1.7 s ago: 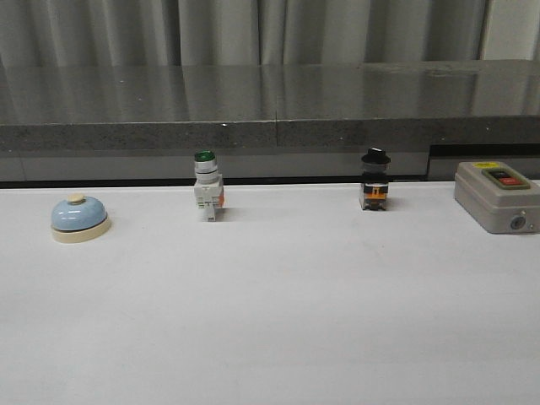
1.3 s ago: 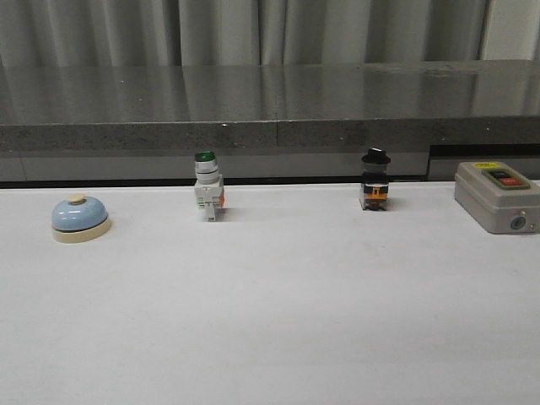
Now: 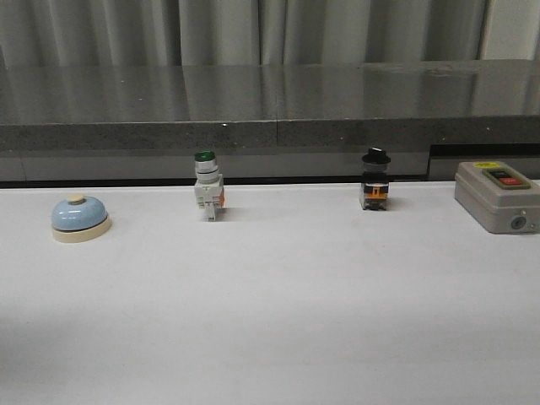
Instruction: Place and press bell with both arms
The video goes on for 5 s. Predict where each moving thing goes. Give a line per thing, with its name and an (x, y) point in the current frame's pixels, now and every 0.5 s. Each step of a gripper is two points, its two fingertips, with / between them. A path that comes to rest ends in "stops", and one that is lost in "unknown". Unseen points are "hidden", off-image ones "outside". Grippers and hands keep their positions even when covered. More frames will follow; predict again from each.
blue bell with cream base: (81, 219) (81, 219) (81, 219) (81, 219) (81, 219) (125, 161) (216, 204) (279, 289) stops
robot's left gripper: outside outside/(49, 109) (51, 181)/(106, 181) (63, 227)/(116, 229) (71, 231)/(107, 233) (83, 163)/(120, 165) (214, 195)/(253, 205) (271, 297)/(311, 320) (268, 295)/(323, 324) (268, 236)/(335, 260) (131, 121)/(194, 123)

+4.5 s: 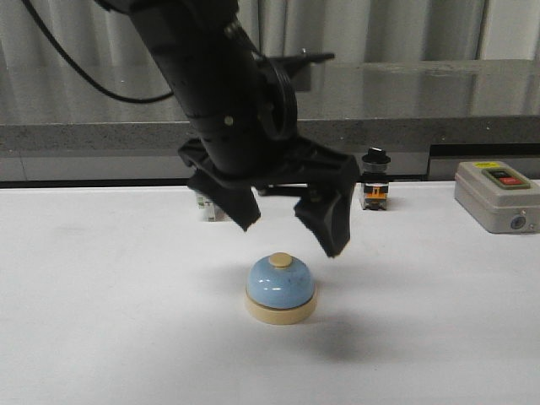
robot's left gripper: (268, 236)/(335, 260) (131, 121)/(194, 123) outside outside stops

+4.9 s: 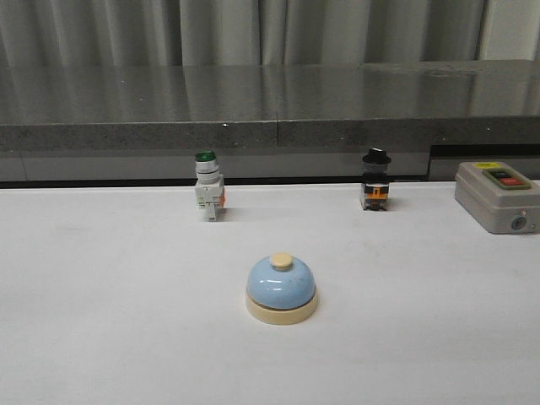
robot's right gripper: outside outside outside outside outside (508, 161)/(508, 161) (333, 205)/(333, 205) (287, 239)/(287, 239) (286, 255)/(286, 255) (292, 262)/(292, 262) (327, 124)/(327, 124)

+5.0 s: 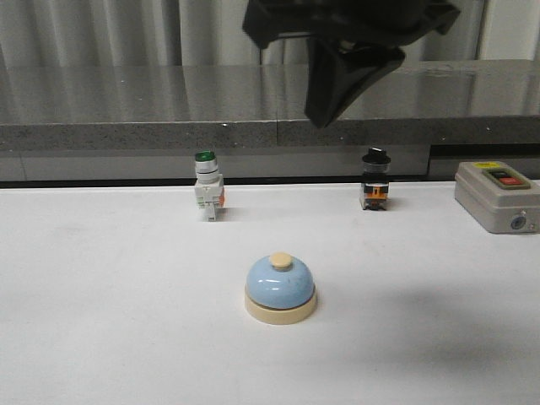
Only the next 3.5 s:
robot's right gripper: (327, 124)/(327, 124) (522, 83)/(522, 83) outside stops

